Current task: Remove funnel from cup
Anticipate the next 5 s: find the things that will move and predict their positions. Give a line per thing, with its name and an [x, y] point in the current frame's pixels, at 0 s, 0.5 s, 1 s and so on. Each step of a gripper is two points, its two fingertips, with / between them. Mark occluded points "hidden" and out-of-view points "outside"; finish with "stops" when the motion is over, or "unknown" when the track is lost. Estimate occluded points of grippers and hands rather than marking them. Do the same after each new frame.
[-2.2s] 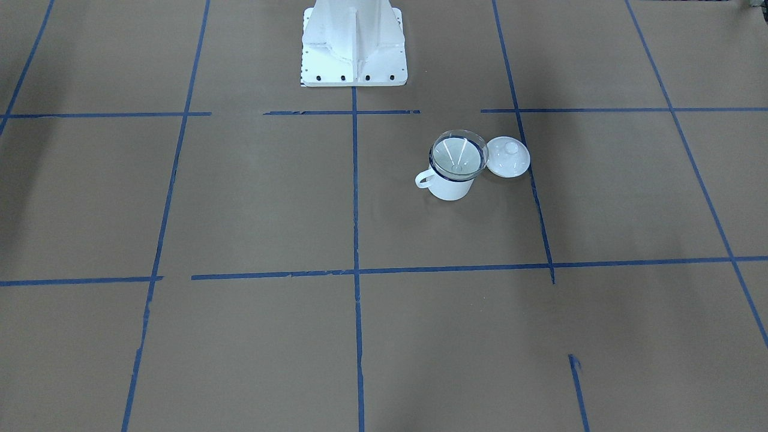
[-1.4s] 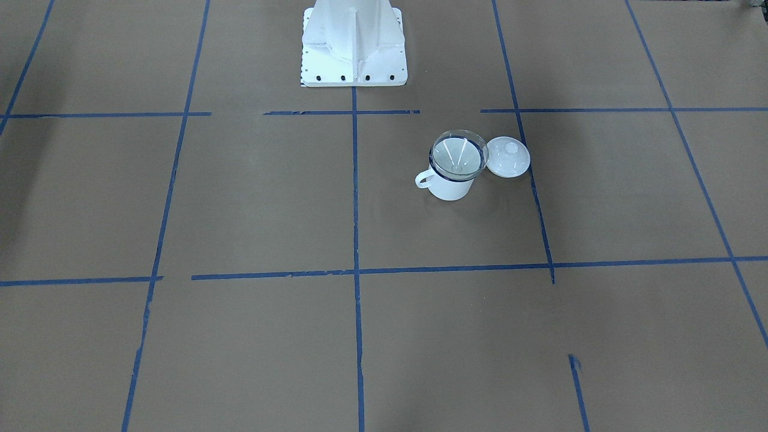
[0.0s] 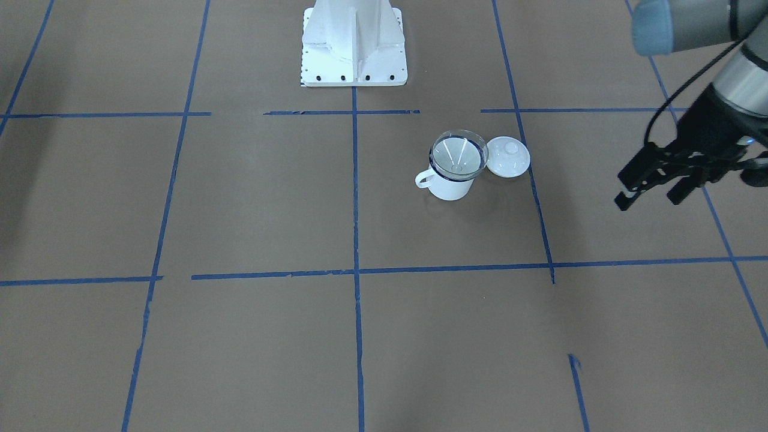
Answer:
clear plastic funnel: [457, 157] [457, 157] [458, 158] [459, 158] [461, 159] [488, 157] [529, 204] [571, 270] [562, 294] [553, 318] [545, 337]
robot's left gripper: [673, 201]/[625, 206] [504, 175]/[458, 185] [444, 151]/[403, 161] [441, 151]/[407, 160] [439, 164]/[435, 165] [457, 161]/[455, 162] [506, 170]/[504, 170] [556, 277]/[554, 278] [568, 346]/[567, 347] [549, 345]/[548, 346] [546, 339]/[541, 346]

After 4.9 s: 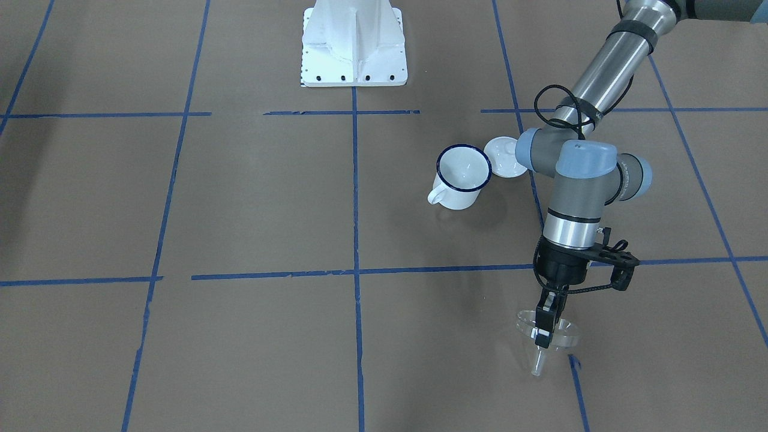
robot's left gripper: [546, 341]/[544, 345] [552, 325]/[535, 340] [584, 241]/[551, 250] [616, 133]/[574, 136] [565, 125]/[525, 129] [534, 155]/[496, 158] [542, 157]/[505, 158] [535, 151]/[499, 151] [529, 150]/[498, 151] [524, 147]/[494, 148] [522, 148]/[496, 149]

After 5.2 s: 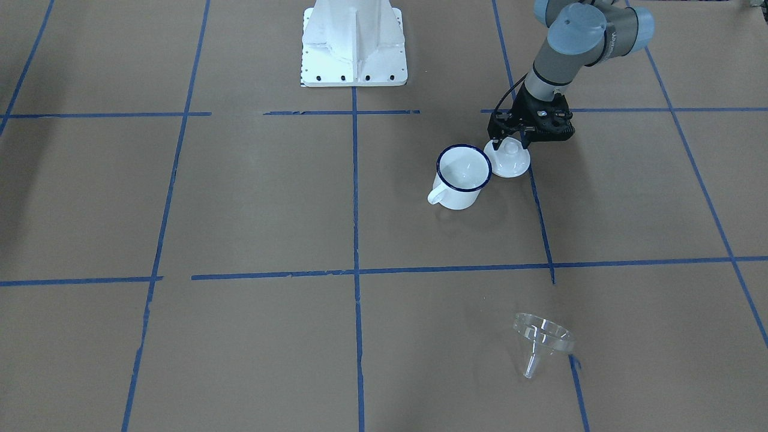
white round lid: [508, 157] [508, 157] [508, 157] [508, 154] [506, 143] [491, 150] [476, 157] [469, 161] stops
robot's left gripper: [523, 148]/[496, 149] [524, 149]/[497, 150] [524, 150]/[498, 151] [517, 150]/[503, 151] [520, 131]/[505, 132] [519, 112]/[503, 113] [486, 140]/[469, 143] [479, 156]/[463, 159] stops

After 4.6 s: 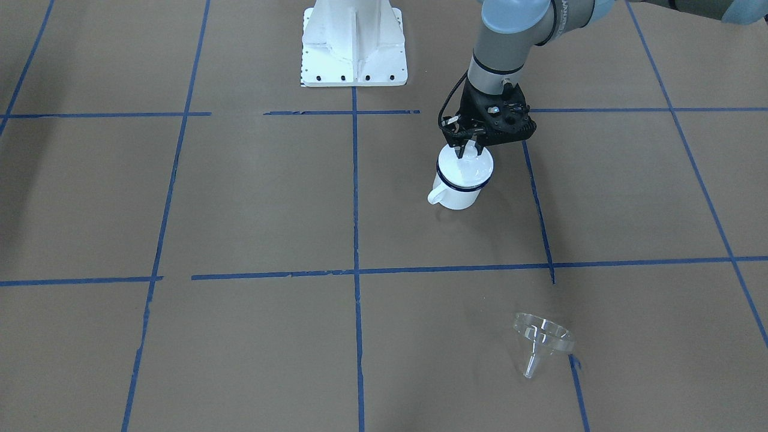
robot's left gripper: [477, 154]/[461, 157] [477, 155]/[461, 158] [476, 154]/[460, 157] [475, 153]/[458, 156] [488, 148]/[450, 154] [534, 147]/[487, 147] [694, 155]/[640, 152] outside outside outside outside

